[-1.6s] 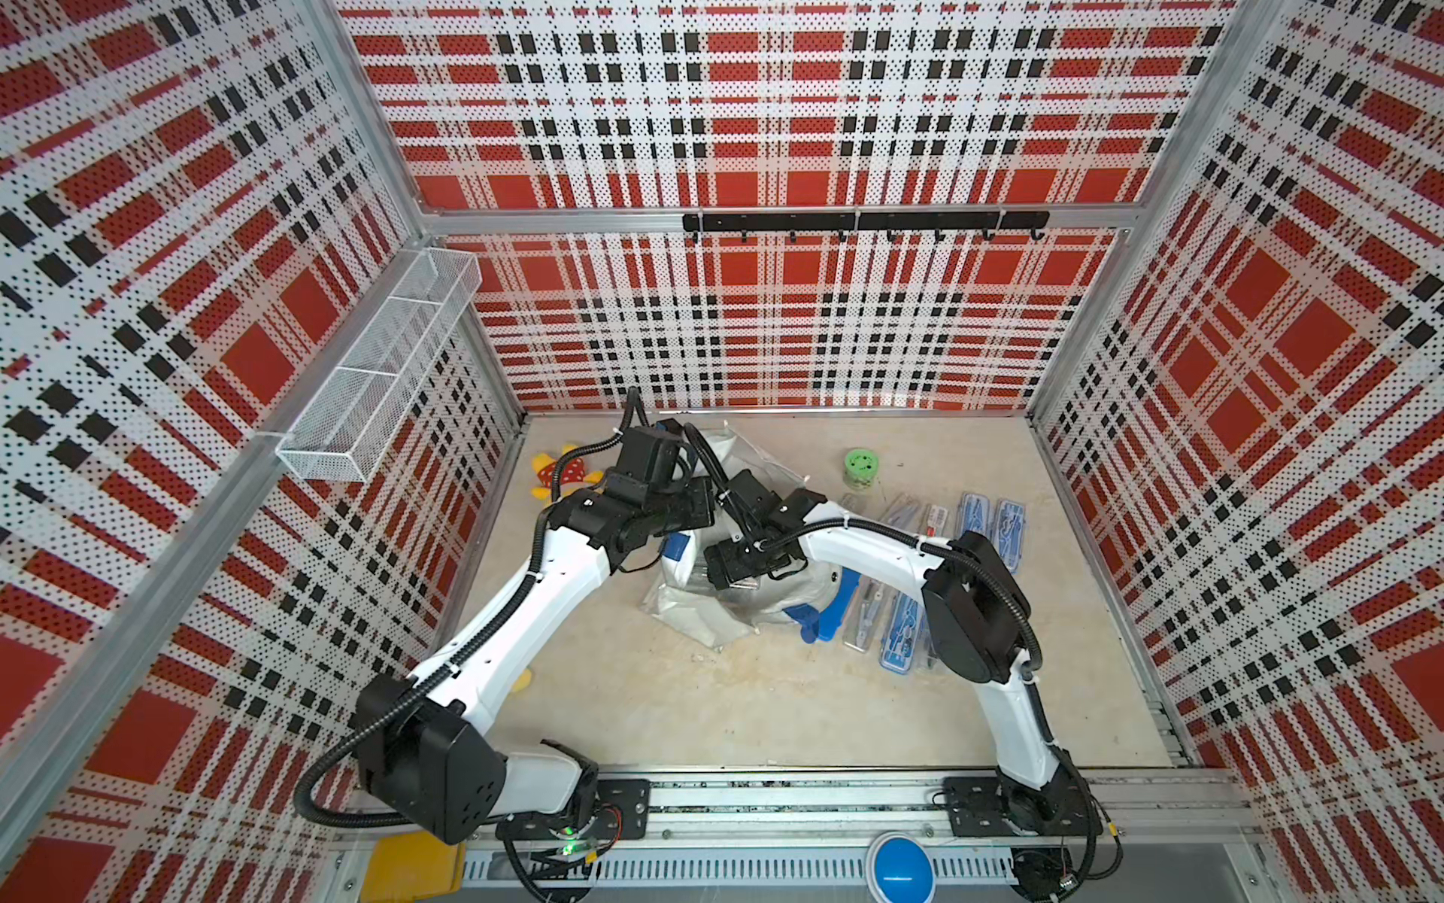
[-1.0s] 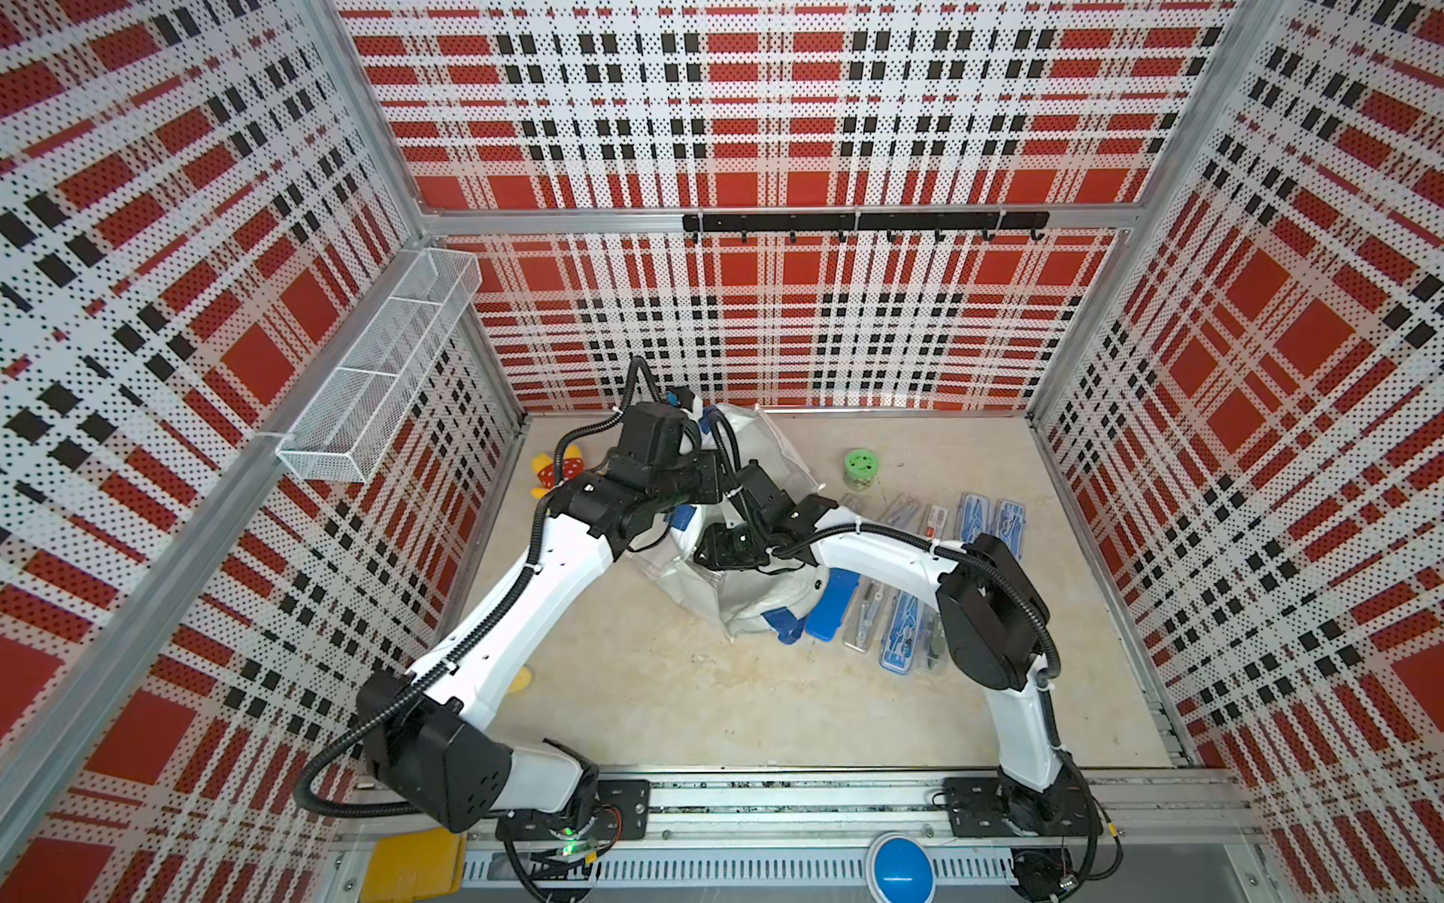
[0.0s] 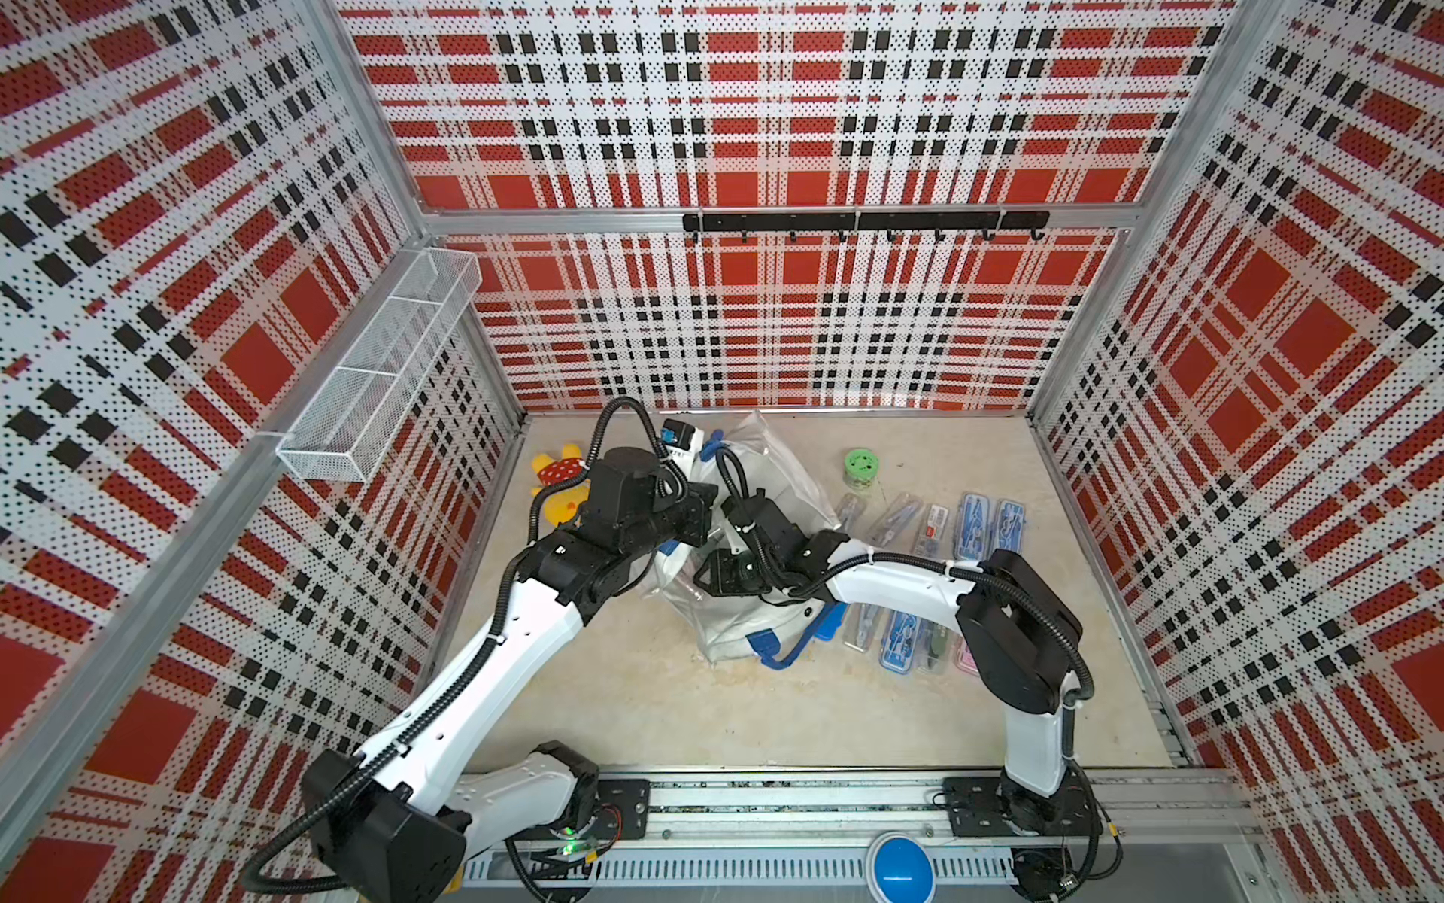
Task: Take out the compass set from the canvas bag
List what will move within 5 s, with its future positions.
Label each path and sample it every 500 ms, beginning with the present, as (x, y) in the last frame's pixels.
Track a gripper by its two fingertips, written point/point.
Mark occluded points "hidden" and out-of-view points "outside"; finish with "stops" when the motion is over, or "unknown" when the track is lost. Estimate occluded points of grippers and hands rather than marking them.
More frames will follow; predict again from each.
white canvas bag: (749, 544) (751, 545) (754, 546) (754, 549) (751, 543) (739, 526) (721, 515) (708, 515) (681, 526) (677, 535) (678, 540)
pink compass set in clear case: hidden hidden hidden hidden hidden (726, 560) (773, 528) (835, 512) (828, 531) (801, 515) (794, 513)
pink compass set in clear case: hidden hidden hidden hidden hidden hidden (694, 561) (677, 566) (645, 578) stops
green compass set in clear case: hidden hidden hidden hidden hidden hidden (707, 553) (693, 556) (661, 567) (650, 571) (650, 573)
robot's left gripper: (715, 490)/(718, 491) (717, 493)/(720, 494) (724, 494)/(726, 495) (726, 496)/(728, 497) (717, 489)/(719, 490) (700, 484)/(702, 484) (682, 487)/(685, 487) (662, 488)/(664, 488) (631, 494)/(634, 494) stops
robot's right gripper: (694, 581)/(712, 581) (697, 583)/(720, 583) (696, 587)/(720, 586) (706, 605)/(719, 603) (700, 598)/(709, 597) (727, 581)/(735, 581) (758, 561)/(766, 561) (860, 538)/(867, 541) (822, 550)/(829, 555) (795, 514)/(800, 521) (789, 506)/(793, 515)

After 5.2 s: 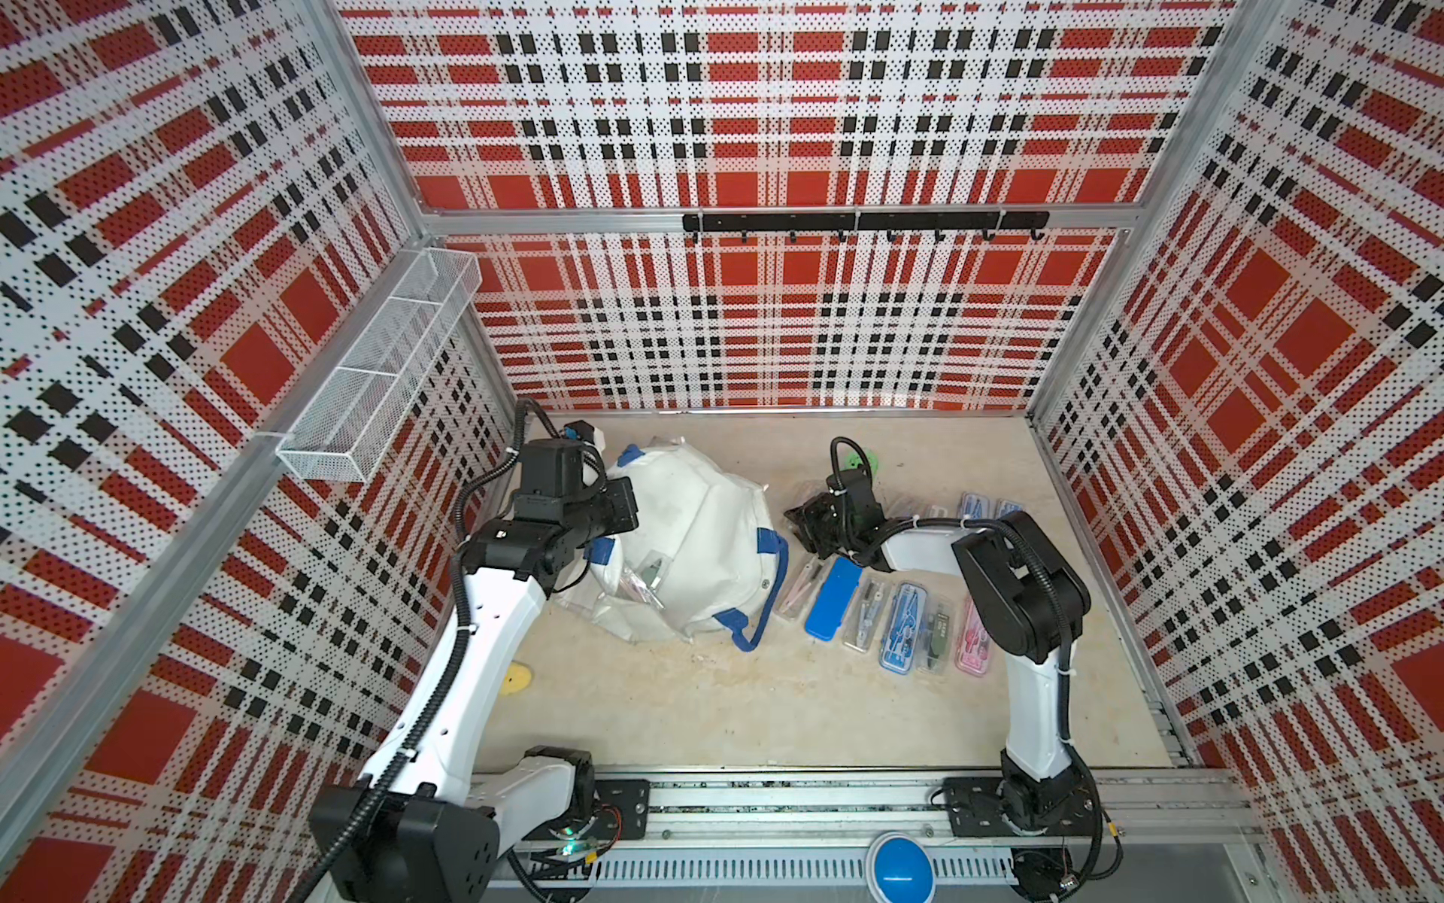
white canvas bag: (679, 542) (683, 543) (686, 544) (690, 542) (702, 542) (717, 541) (728, 530) stops
pink compass set in clear case: (641, 585) (642, 585) (643, 584) (647, 580) (655, 580) (662, 576) (668, 569) hidden hidden hidden hidden
robot's left gripper: (628, 497)/(631, 496) (632, 494)/(634, 494) (638, 493)/(641, 493) (643, 491)/(646, 490) (656, 493)/(659, 493) (674, 486)/(677, 485) (686, 477)/(689, 477) (702, 476)/(705, 477) stops
robot's right gripper: (785, 514)/(791, 529) (771, 502)/(783, 529) (798, 482)/(818, 501) (759, 490)/(790, 495) (706, 526)/(727, 520) (692, 575)/(709, 569) (681, 577)/(714, 572) (692, 562)/(728, 564) (681, 557)/(715, 561) (672, 560)/(688, 563) (668, 555)/(679, 560)

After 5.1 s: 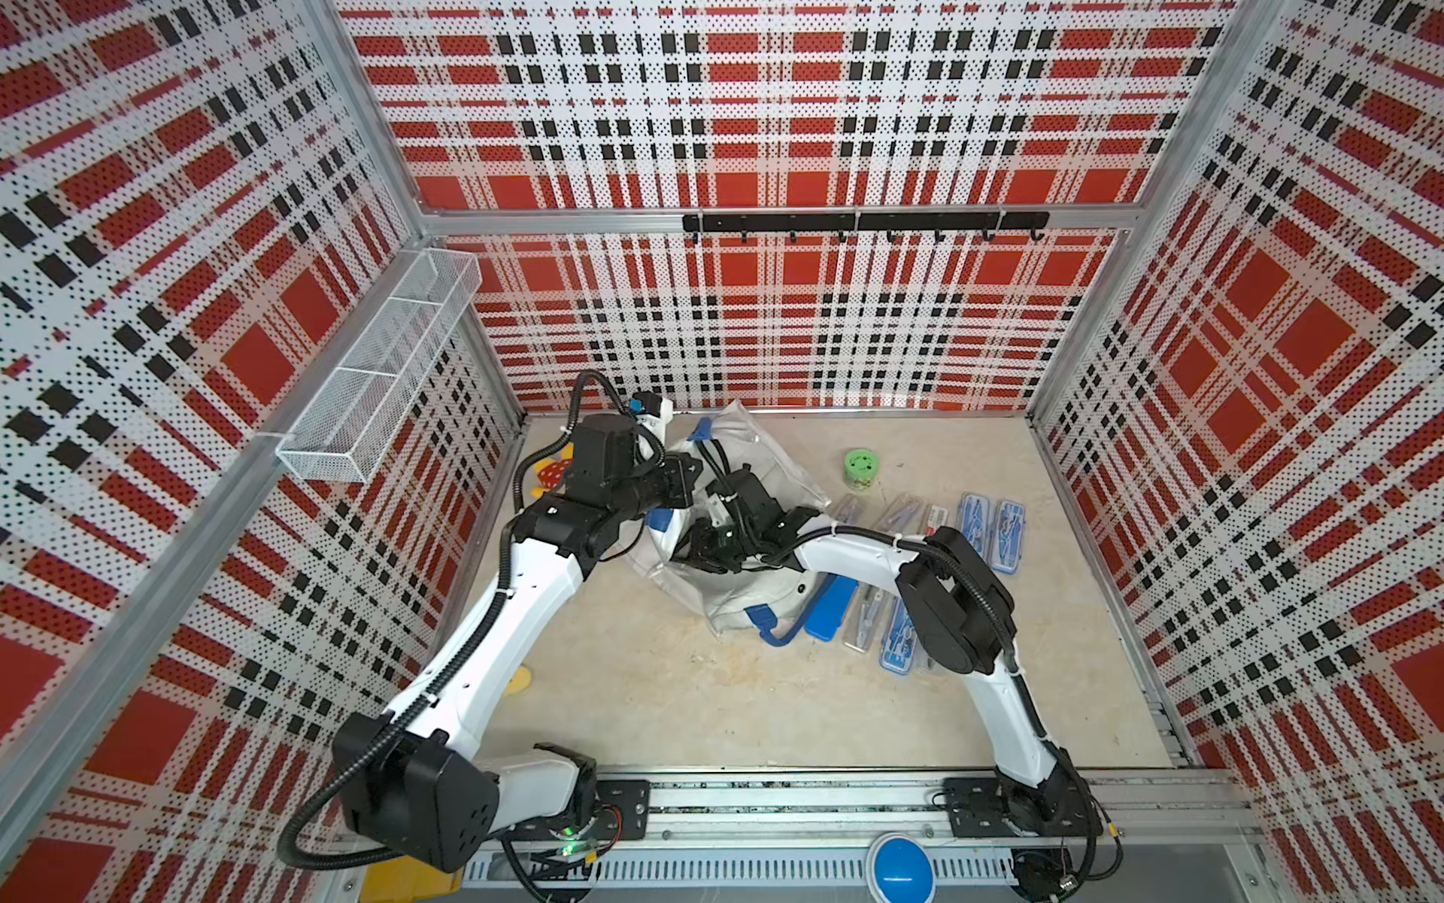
white canvas bag: (729, 526) (703, 523) (694, 517) (685, 511) (660, 512) (641, 512) (643, 512) (650, 513) (679, 518) (700, 522) (711, 531)
pink compass set in clear case: hidden (689, 535) (737, 499) (785, 463) (804, 511) (766, 576) (757, 589) (754, 589) (754, 589) (754, 589) hidden
green compass set in clear case: hidden hidden hidden (652, 549) (634, 554) (618, 555) (620, 555) (624, 555) (646, 554) (670, 556) (680, 559)
robot's left gripper: (700, 466)/(702, 466) (673, 470)/(675, 470) (666, 472)/(669, 471) (644, 474)/(646, 473) (602, 480)/(604, 479) (582, 482)/(584, 480) (583, 482)/(586, 480) (594, 480)/(596, 479) (638, 470)/(640, 469) (669, 477)/(671, 476) (678, 479)/(680, 478)
robot's right gripper: (670, 555)/(681, 560) (672, 560)/(686, 562) (692, 539)/(706, 540) (751, 482)/(764, 486) (786, 525)/(798, 533) (742, 595)/(752, 606) (738, 592)/(751, 610) (749, 579)/(766, 601) (767, 549)/(787, 562) (778, 555)/(801, 559) (809, 546)/(830, 549)

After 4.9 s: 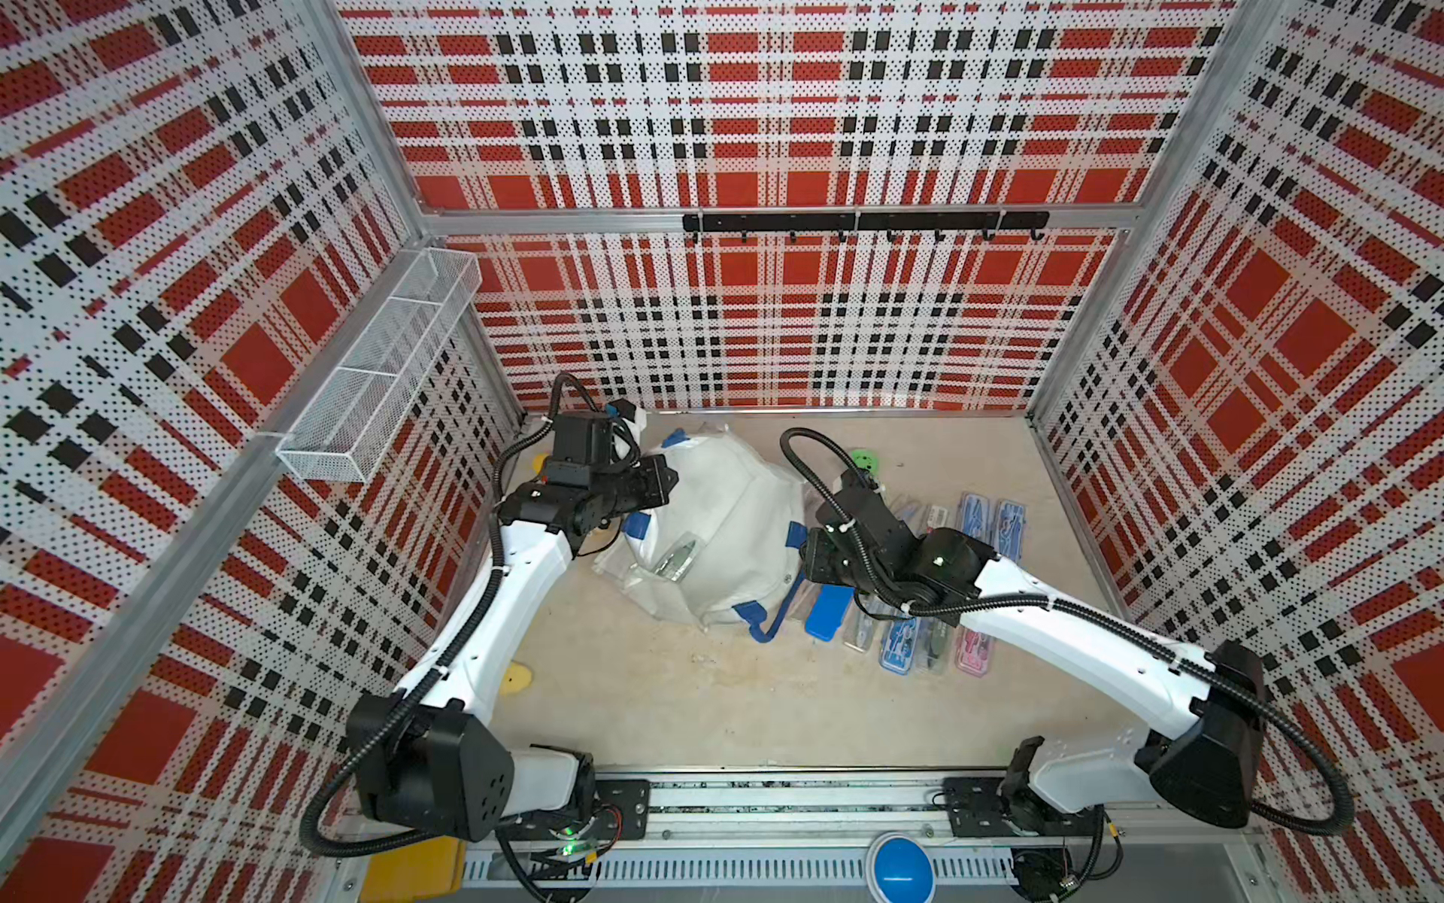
white canvas bag: (708, 528) (718, 540) (729, 542) (742, 543) (754, 544) (748, 535) (744, 527) (731, 524) (708, 520) stops
green compass set in clear case: (677, 558) (688, 563) (695, 566) (701, 567) (706, 569) hidden hidden hidden (688, 549) (731, 536) (801, 520)
robot's left gripper: (675, 478)/(677, 477) (694, 481)/(697, 481) (708, 486)/(710, 486) (707, 490)/(709, 490) (719, 499)/(721, 499) (719, 496)/(722, 497) (721, 493)/(724, 494) (689, 492)/(692, 492) (669, 484)/(672, 483) (662, 487)/(664, 486) (642, 487)/(644, 486)
robot's right gripper: (800, 549)/(827, 552) (752, 560)/(765, 558) (704, 581)/(729, 576) (690, 568)/(742, 570) (705, 542)/(742, 558) (694, 523)/(723, 542) (688, 521)/(704, 534) (694, 523)/(712, 535) (686, 517)/(707, 526) (705, 483)/(729, 489) (797, 429)/(820, 439)

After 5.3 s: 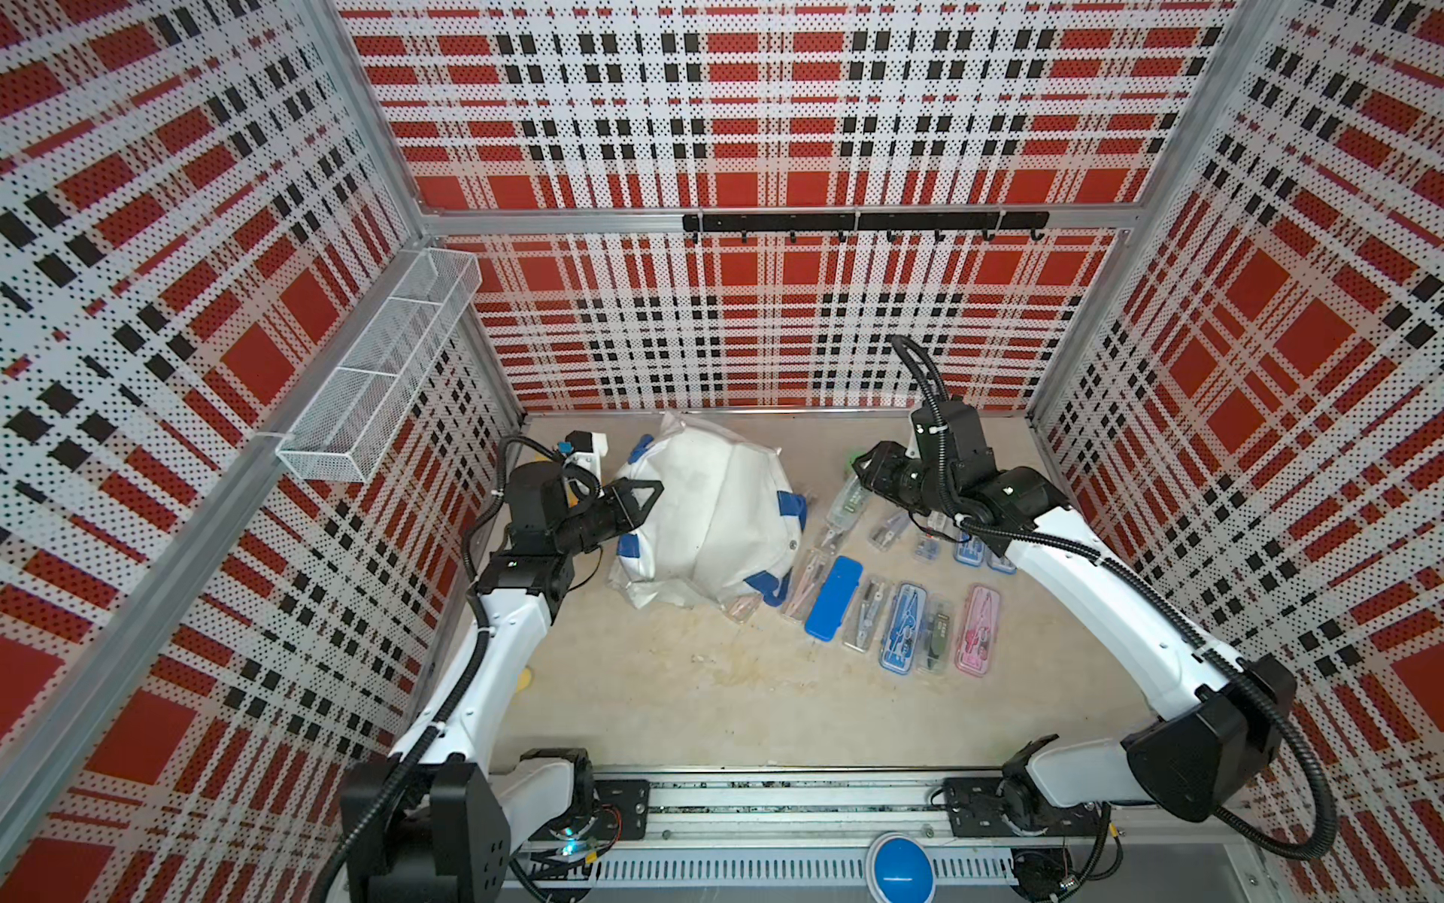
white canvas bag: (706, 512) (715, 535) (702, 556) (697, 560) (695, 542) (692, 526) (690, 523) (690, 517) (685, 506) stops
green compass set in clear case: (844, 510) (821, 506) (780, 488) (766, 500) hidden hidden hidden hidden hidden hidden hidden
robot's left gripper: (658, 486)/(659, 485) (665, 501)/(666, 501) (652, 522)/(653, 522) (652, 521)/(654, 520) (649, 500)/(651, 498) (650, 482)/(651, 480) (653, 480)/(654, 479) (651, 480)/(653, 479) (647, 490)/(649, 488) (646, 487)/(648, 486) (655, 473)/(657, 472)
robot's right gripper: (854, 464)/(875, 477) (815, 477)/(834, 489) (770, 464)/(786, 477) (760, 473)/(785, 492) (772, 446)/(804, 469) (770, 478)/(805, 490) (774, 544)/(802, 551) (761, 527)/(764, 528) (733, 506)/(734, 507) (730, 488)/(731, 489) (729, 466)/(732, 468)

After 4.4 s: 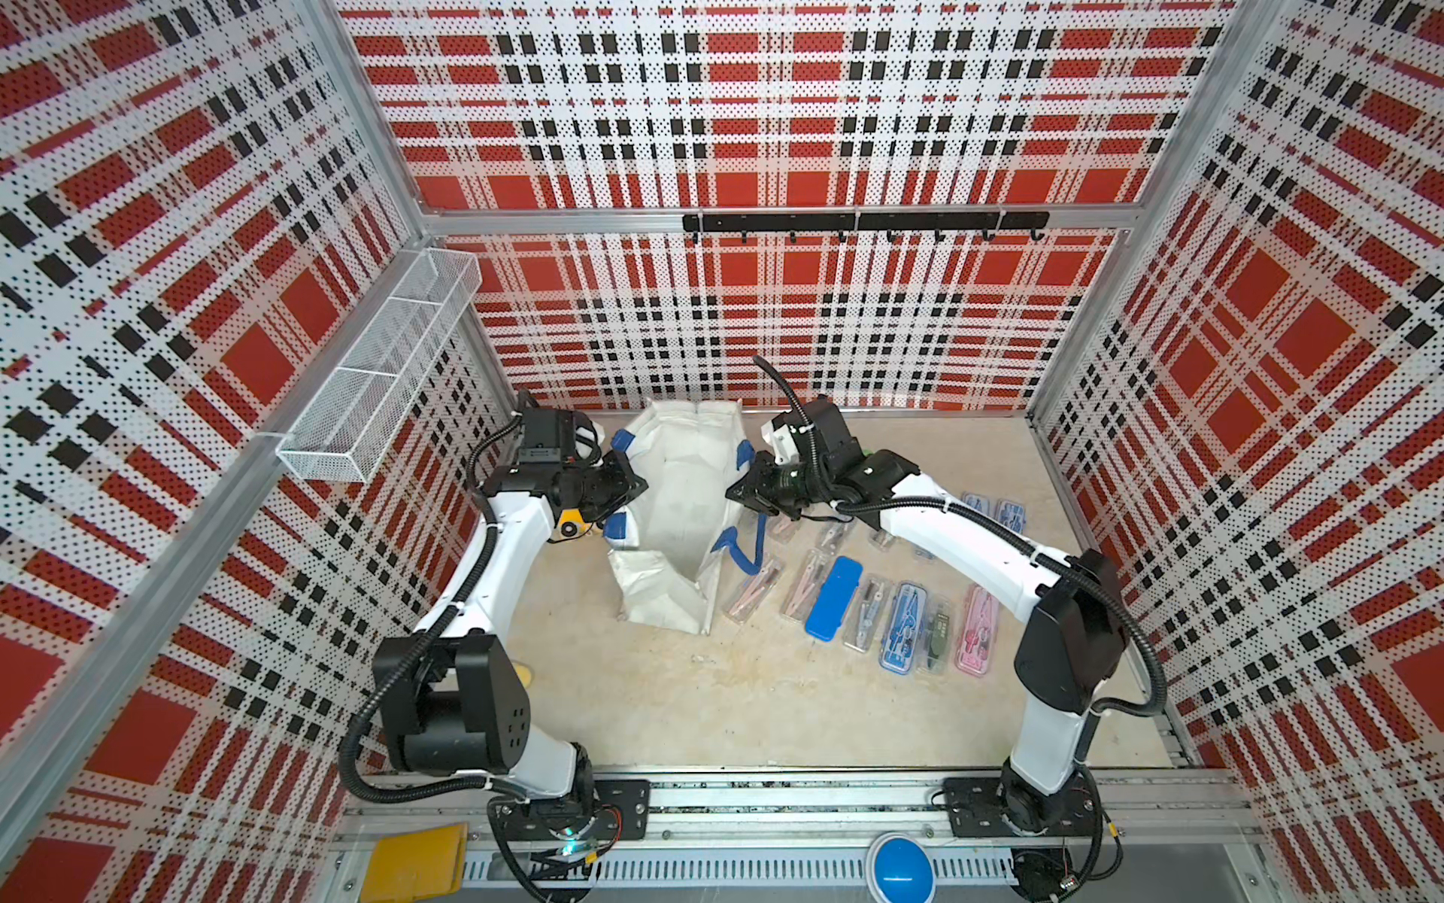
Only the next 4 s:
robot's left gripper: (645, 486)/(646, 485) (653, 478)/(655, 476) (621, 486)/(667, 459) (573, 495)/(629, 472) (519, 533)/(579, 507) (532, 581)/(594, 563) (567, 543)/(624, 536) (567, 530)/(624, 522) (567, 530)/(624, 522)
robot's right gripper: (728, 493)/(729, 494) (730, 475)/(731, 476) (730, 451)/(765, 472) (834, 415)/(884, 430) (956, 469)/(1016, 485) (976, 532)/(1038, 544) (948, 540)/(1004, 544) (954, 525)/(1010, 531) (954, 525)/(1010, 531)

